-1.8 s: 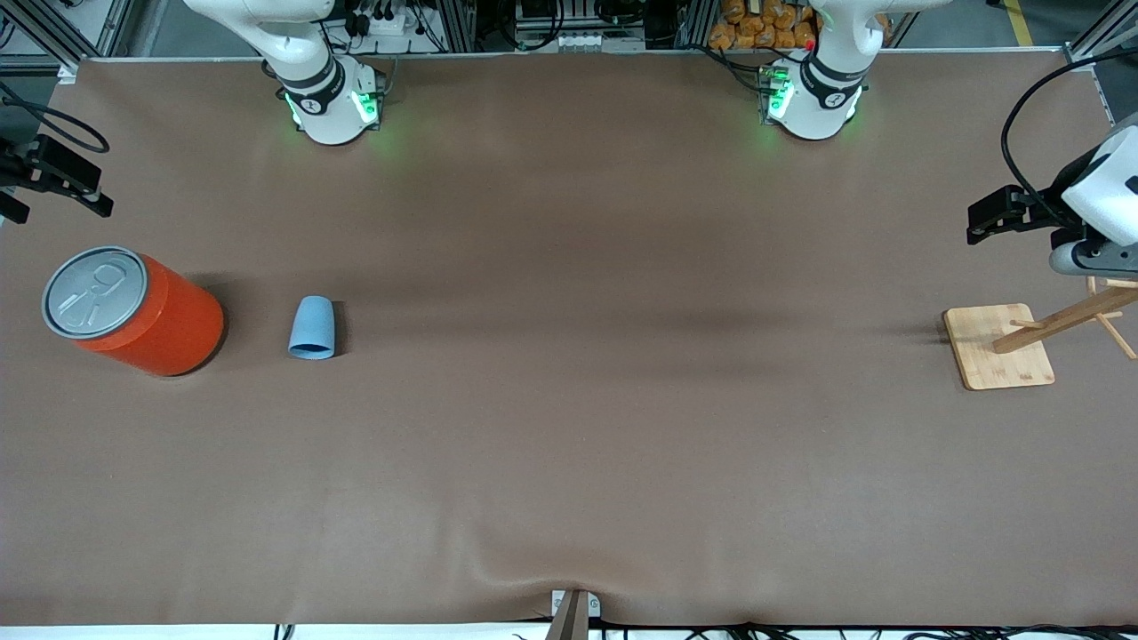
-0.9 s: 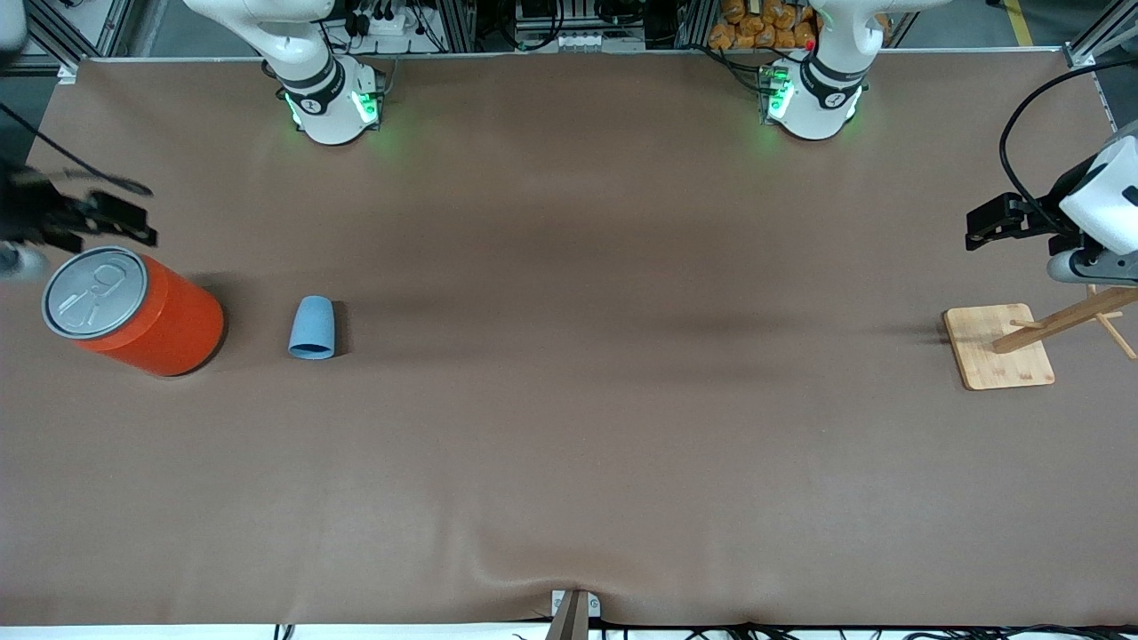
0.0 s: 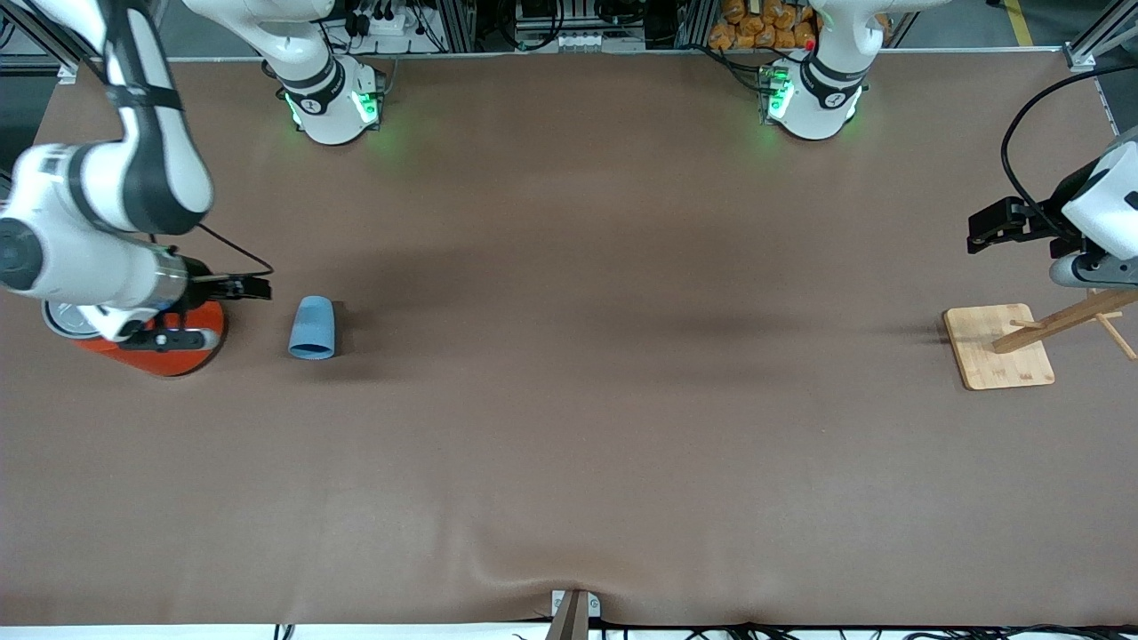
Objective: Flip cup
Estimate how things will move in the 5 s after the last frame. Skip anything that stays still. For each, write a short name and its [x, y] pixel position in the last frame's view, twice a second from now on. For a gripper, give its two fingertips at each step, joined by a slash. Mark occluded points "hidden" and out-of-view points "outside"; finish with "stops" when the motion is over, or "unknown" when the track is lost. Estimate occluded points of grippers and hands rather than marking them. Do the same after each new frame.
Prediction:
blue cup: [313, 329] [313, 329] [316, 330] [319, 331] [327, 342] [354, 359] [457, 350] [560, 341] [594, 333] stops
robot's left gripper: [972, 248]/[1048, 251] [971, 249]/[1047, 252] [970, 249]/[1046, 252] [969, 249]/[1045, 252] [969, 249]/[1045, 252] [968, 249]/[1044, 252] [964, 252]/[1039, 255] [958, 255]/[1032, 260] [920, 263]/[985, 270] [867, 293]/[904, 298] [796, 308]/[829, 312]
robot's right gripper: [215, 295]/[266, 293] [267, 307]/[313, 305] [288, 319]/[333, 315] [294, 327]/[338, 320] [297, 334]/[335, 326] [325, 364]/[366, 346] [491, 376]/[520, 342] [560, 366]/[569, 330] [592, 348]/[598, 315] stops

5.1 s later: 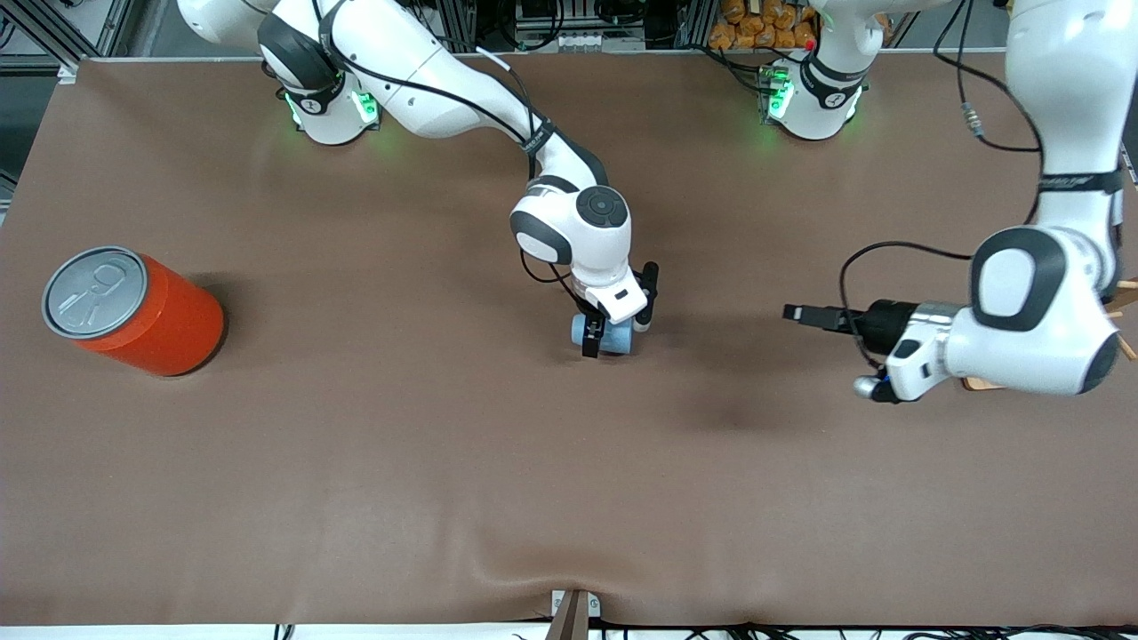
blue cup: [601, 334] [599, 345] [599, 352] [599, 352] [598, 350] [593, 350] [611, 352] [679, 361] hidden hidden hidden
robot's left gripper: [785, 312]/[819, 316] [733, 336]/[762, 334] [676, 373]/[707, 364] [630, 382]/[660, 368] [593, 371]/[626, 358] [581, 358]/[606, 348] [593, 356]/[597, 355] [651, 363]/[653, 363] [737, 379]/[740, 378] [789, 361]/[791, 360] [816, 377]/[819, 376]
robot's right gripper: [592, 355]/[600, 315] [592, 343]/[601, 301] [538, 321]/[563, 273] [301, 393]/[359, 350] [126, 343]/[202, 323] [112, 262]/[181, 279] [107, 221]/[172, 234] [69, 206]/[136, 221] [49, 211]/[119, 221] [46, 208]/[119, 216] [41, 203]/[119, 205]

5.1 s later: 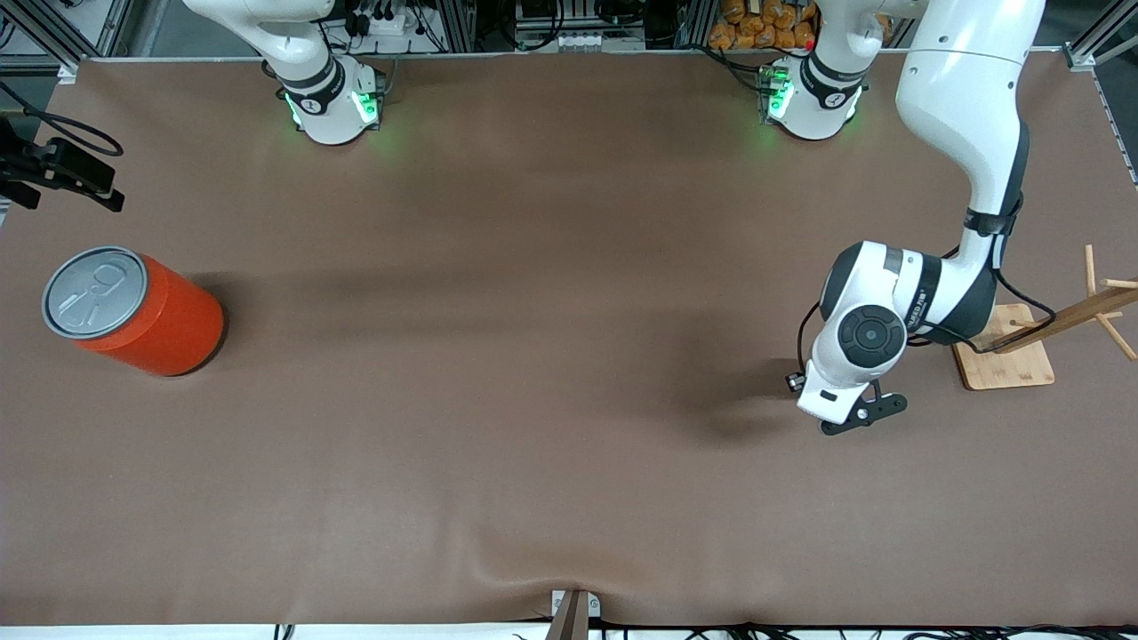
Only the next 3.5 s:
robot's left gripper: [816, 379]/[820, 377] [810, 392]/[849, 378] [866, 358]/[925, 346] [906, 293]/[968, 292] [938, 276]/[1002, 275] [957, 253]/[1027, 253] [946, 239]/[1021, 245] [947, 254]/[1021, 260]

